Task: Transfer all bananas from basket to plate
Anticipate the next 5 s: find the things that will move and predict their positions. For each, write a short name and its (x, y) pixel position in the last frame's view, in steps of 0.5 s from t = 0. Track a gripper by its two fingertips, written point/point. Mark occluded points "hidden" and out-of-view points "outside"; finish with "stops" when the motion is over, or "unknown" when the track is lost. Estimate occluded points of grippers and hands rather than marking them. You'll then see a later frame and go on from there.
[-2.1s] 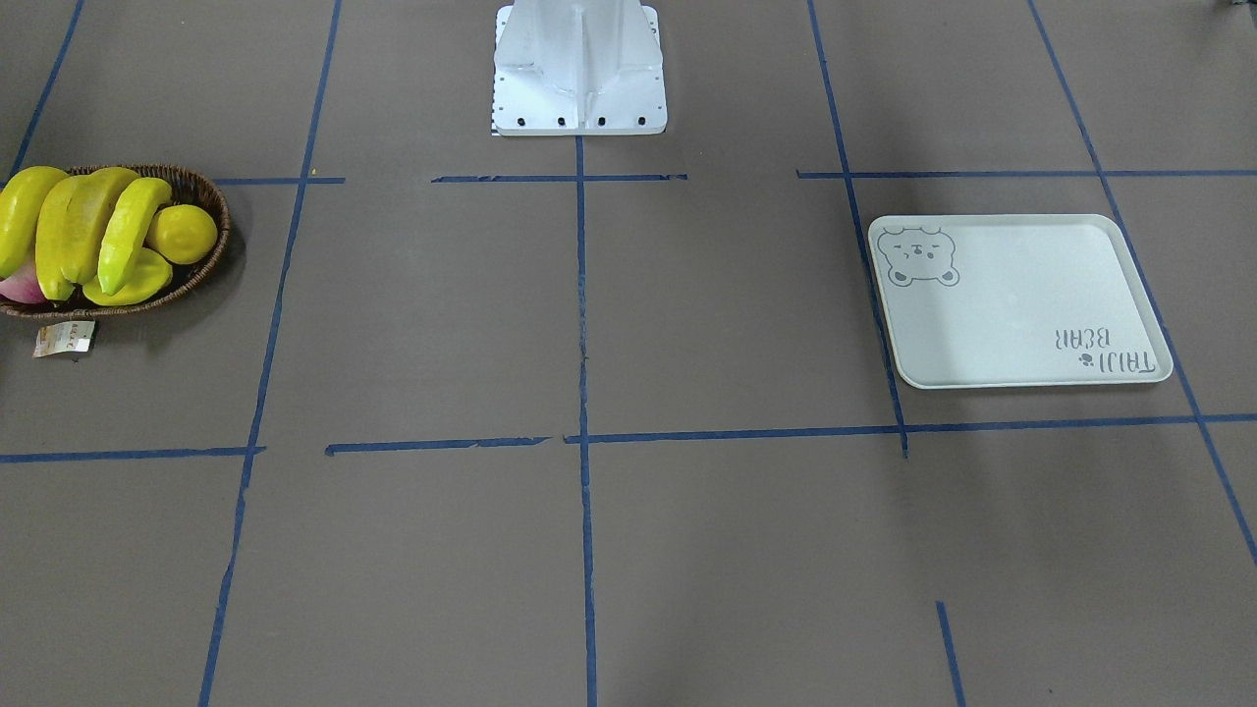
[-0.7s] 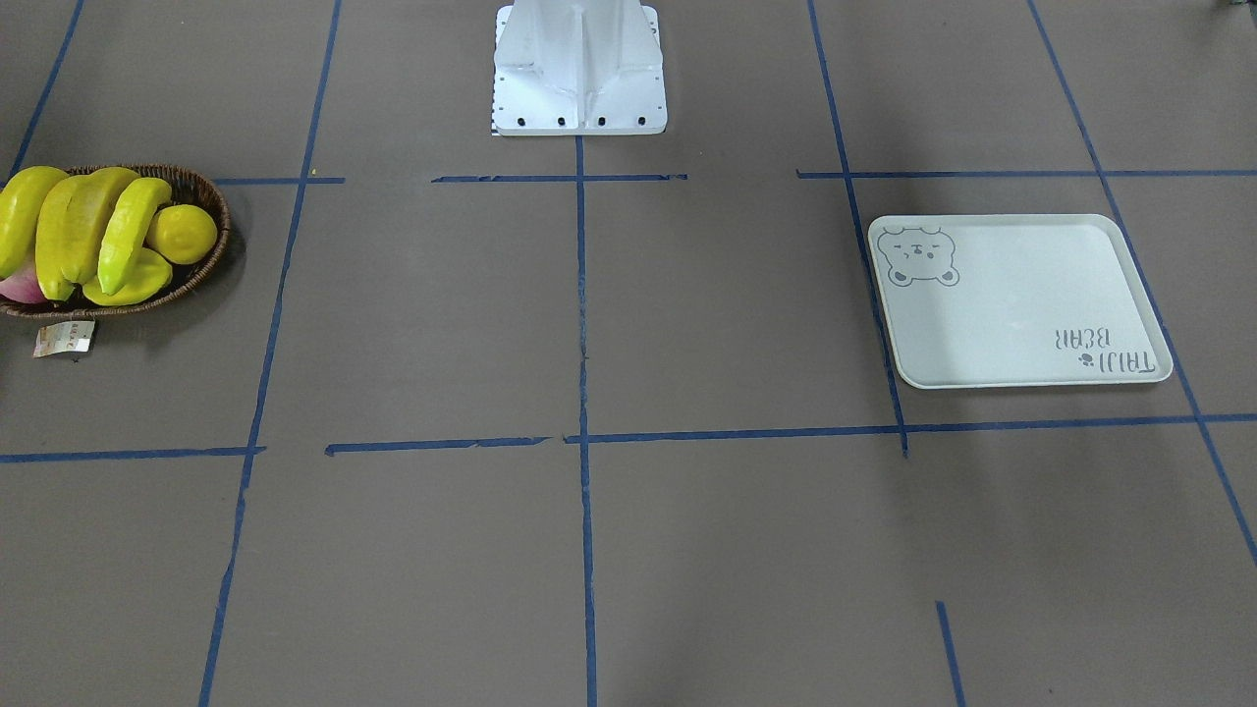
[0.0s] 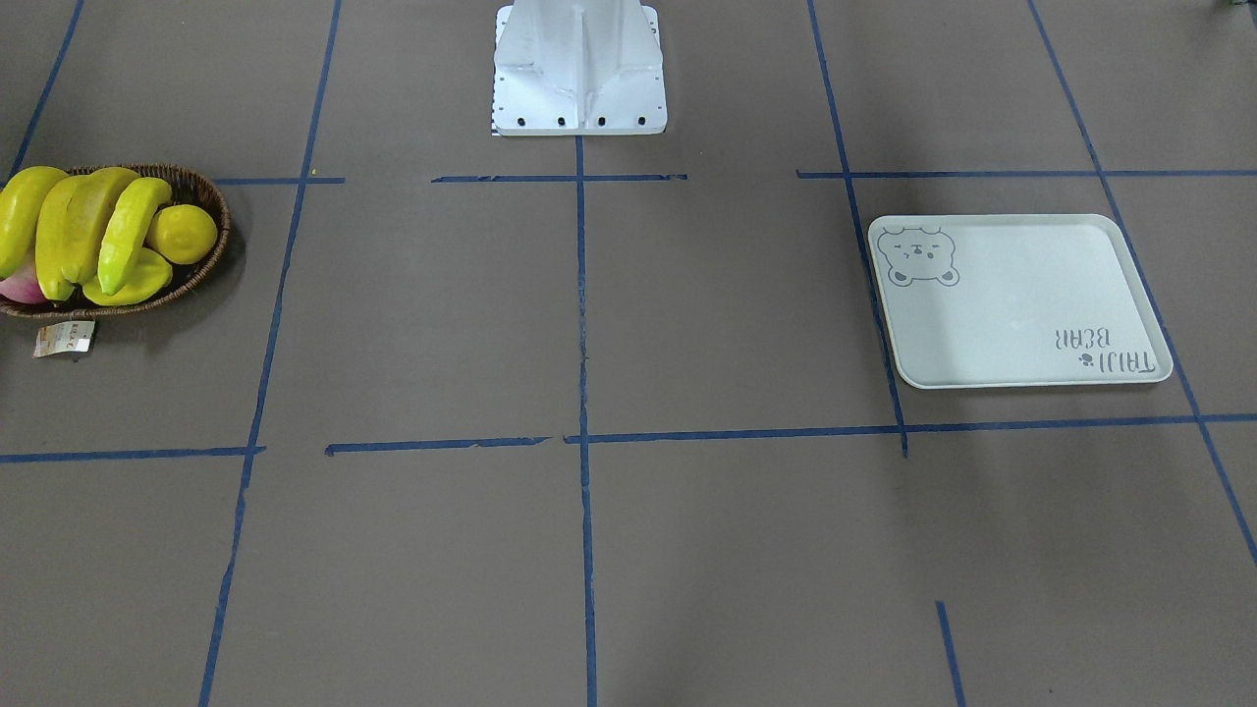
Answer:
robot's right gripper: outside outside outside outside outside (23, 163)/outside (42, 163)/outside (56, 173)/outside (63, 182)/outside (62, 186)/outside (58, 187)/(11, 192)

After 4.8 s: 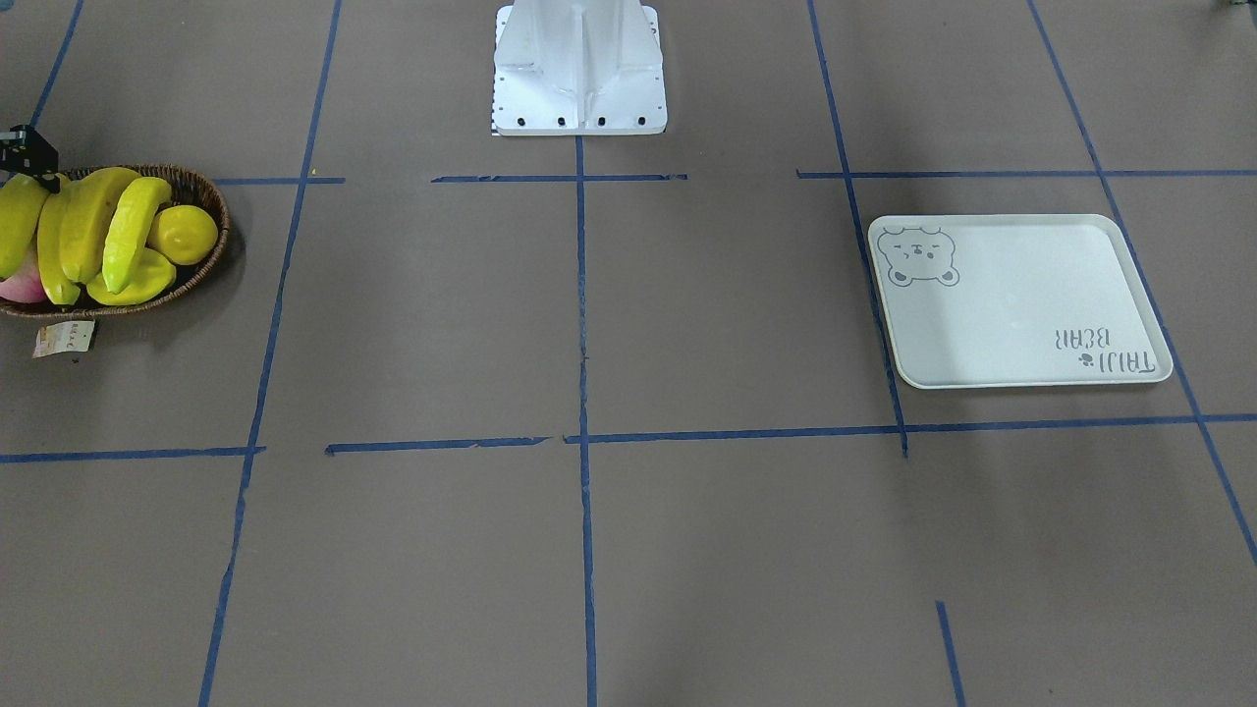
thick yellow banana: (12, 220) (21, 213) (15, 188) (41, 185) (78, 190) (146, 197) (326, 206) (452, 197) (523, 175) (542, 158) (561, 141)
robot's left gripper: outside outside outside outside outside outside outside/(1216, 288) (1032, 338)/(973, 314) (840, 292)/(788, 263) (715, 233)/(665, 194) (646, 171)/(595, 121)
robot's right gripper: (59, 187)/outside (58, 184)/(27, 188) (54, 161)/(22, 166) (46, 139)/(16, 146) (68, 137)/(42, 150) (188, 162)/(161, 180) (384, 173)/(354, 188) (488, 160)/(457, 174) (551, 136)/(520, 150) (577, 109)/(547, 125) (596, 87)/(568, 106)

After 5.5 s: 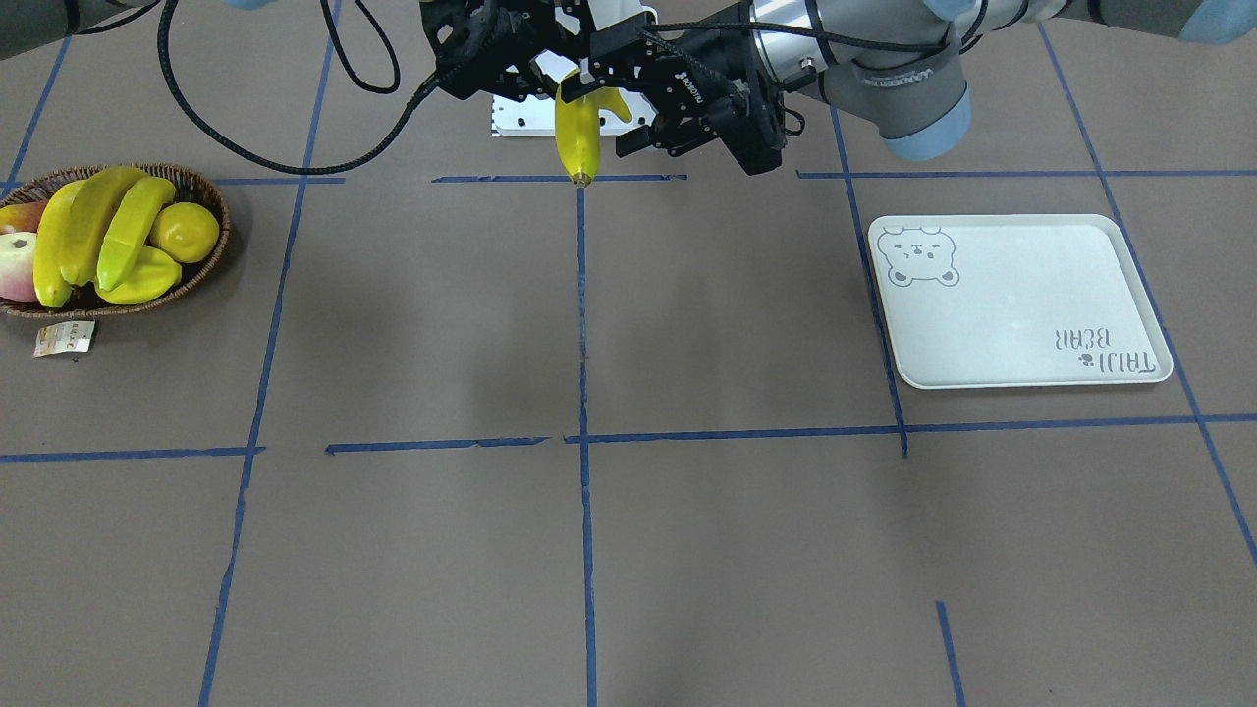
thick yellow banana: (579, 126) (581, 122) (584, 119) (605, 128) (710, 193) (815, 257) (909, 275) (998, 270) (1076, 267) (1088, 278) (1094, 287)
robot's left gripper: (614, 145)/(565, 94) (599, 143)/(552, 95) (580, 132)/(559, 112) (585, 134)/(564, 114) (615, 175)/(593, 162) (773, 279)/(752, 278) (982, 301)/(963, 305) (1052, 281)/(1034, 288) (1086, 287)/(1066, 295) (1102, 297)/(1083, 305) (1119, 304)/(1085, 317)
robot's right gripper: (600, 82)/(571, 102) (604, 74)/(576, 95) (606, 73)/(578, 94) (613, 62)/(568, 95) (607, 39)/(542, 90) (539, 92)/(471, 134) (494, 134)/(425, 167) (483, 146)/(414, 176) stops

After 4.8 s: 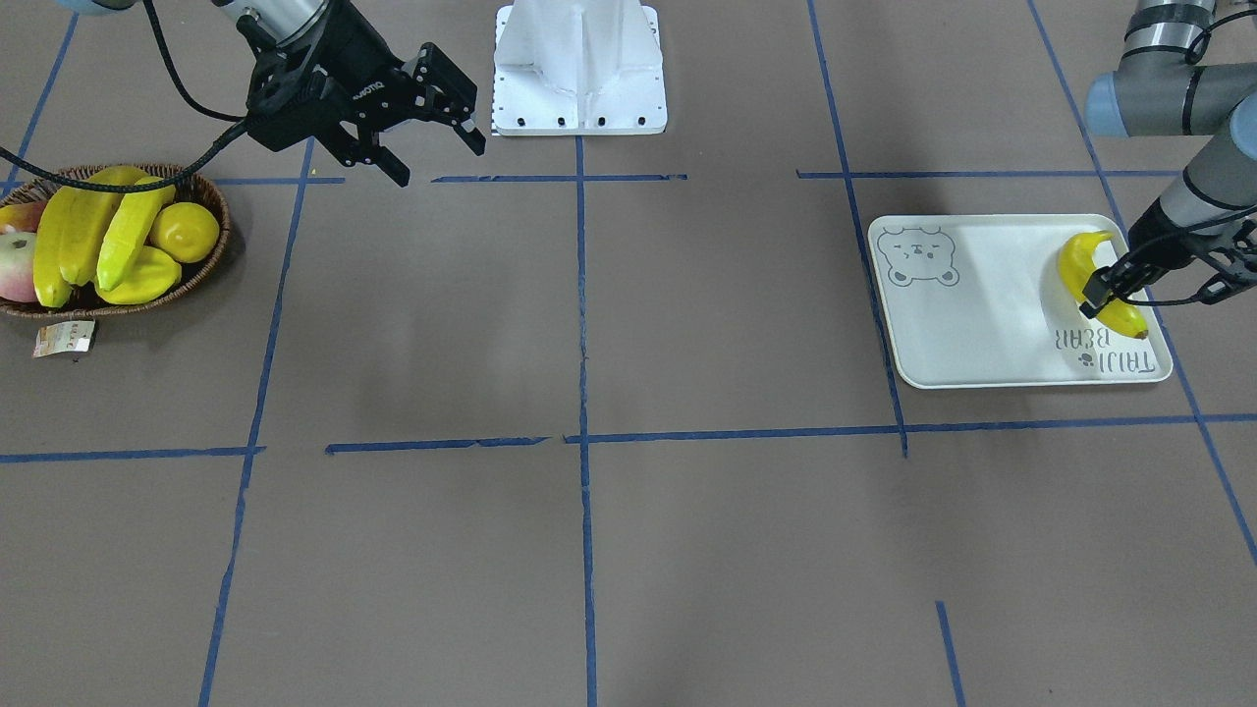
robot's left gripper: (1105, 305)/(1084, 313) (1145, 301)/(1095, 317) (1149, 291)/(1097, 306) (1126, 291)/(1073, 306) (1106, 294)/(1053, 308) (1073, 297)/(1020, 310) (1052, 296)/(1000, 310) stops
robot's right gripper: (480, 151)/(411, 180) (471, 155)/(402, 183) (372, 176)/(305, 190) (273, 186)/(206, 185) (228, 180)/(145, 172) (198, 194)/(111, 186) (192, 200)/(108, 194) (197, 202)/(116, 197) (186, 202)/(112, 196) (171, 201)/(112, 196) (167, 201)/(118, 197)

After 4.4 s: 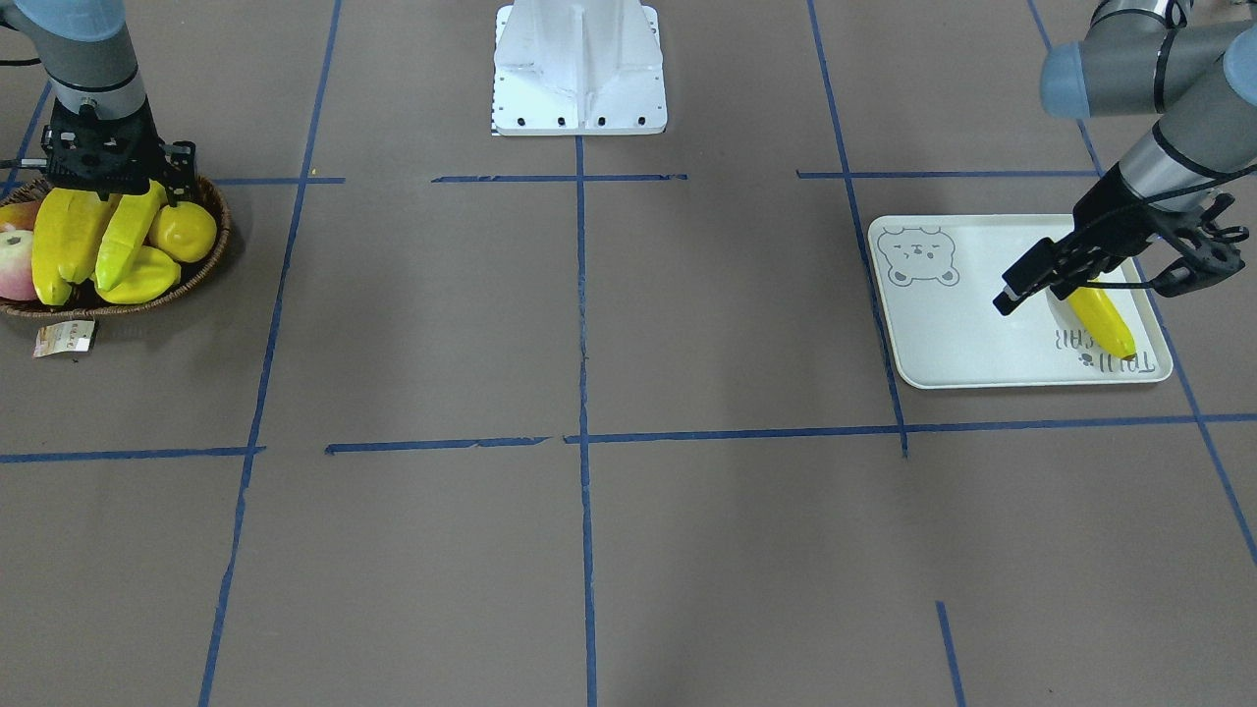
bright yellow-green banana: (128, 230) (126, 226) (124, 222) (122, 218) (180, 197) (243, 174) (311, 151) (412, 131) (498, 117) (543, 113) (546, 115)
robot's left gripper: (1051, 296)/(999, 309) (1051, 296)/(998, 309) (1051, 296)/(999, 309) (1051, 296)/(999, 309) (1050, 296)/(998, 309) (1033, 301)/(980, 312) (958, 298)/(902, 290) (784, 243)/(735, 220) (665, 194)/(615, 159) (595, 147)/(543, 107) (571, 133)/(522, 96)
robot's right gripper: (176, 201)/(110, 195) (167, 201)/(118, 197) (162, 198)/(126, 195) (158, 185)/(125, 182) (153, 156)/(119, 155) (224, 133)/(193, 139) (327, 98)/(298, 112) (424, 70)/(396, 88) (522, 61)/(497, 82) (552, 57)/(527, 79) (554, 56)/(529, 77)

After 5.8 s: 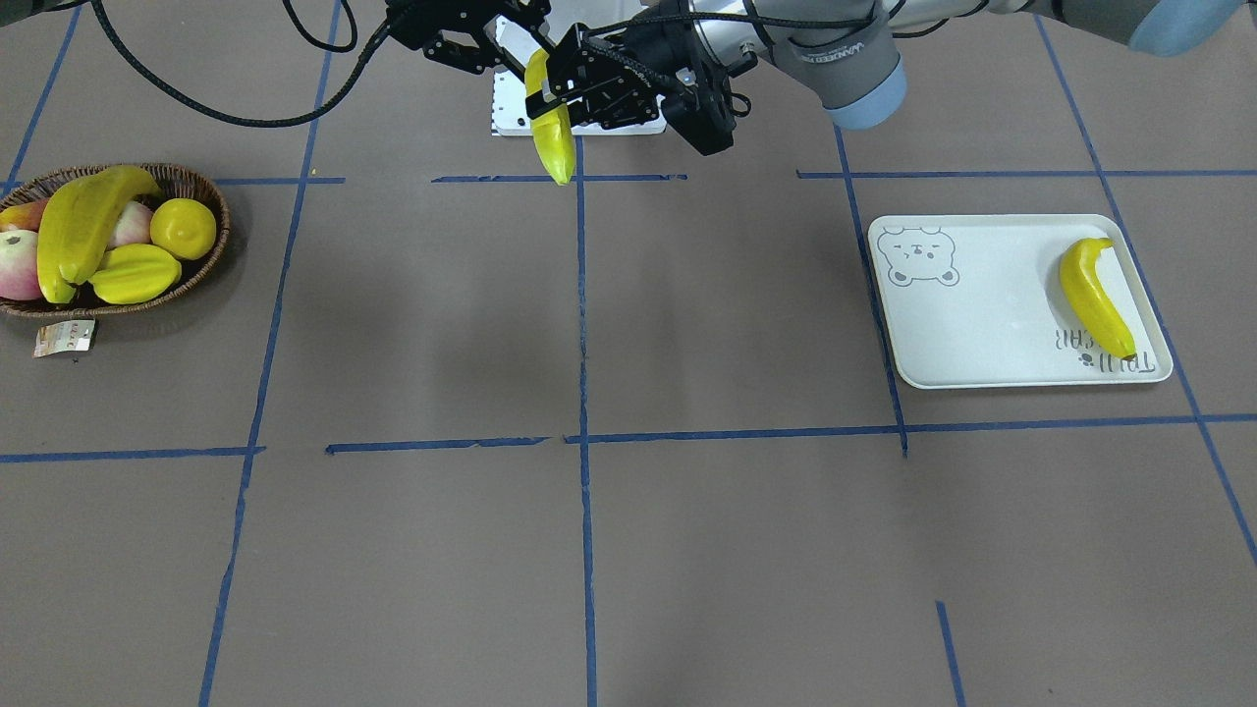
bright yellow-green banana: (550, 118) (620, 168) (690, 217) (819, 255) (1005, 279) (1058, 281) (1054, 282) (1050, 286) (1049, 290) stops
robot's left gripper: (550, 124)/(530, 110) (556, 130)/(536, 116) (638, 211)/(618, 206) (819, 279)/(800, 279) (1009, 293)/(989, 295) (1067, 292)/(1048, 298) (1068, 299)/(1050, 305) (1054, 294)/(1035, 300) (1065, 290)/(1038, 299) (1078, 282)/(1026, 297) (1041, 270)/(987, 279)
robot's right gripper: (555, 56)/(530, 77) (566, 29)/(505, 82) (548, 40)/(483, 92) (511, 77)/(443, 121) (455, 126)/(385, 158) (439, 145)/(368, 172) (437, 147)/(366, 174) (432, 150)/(360, 176) (431, 151)/(359, 177) (403, 163)/(330, 185) (262, 197)/(187, 201)

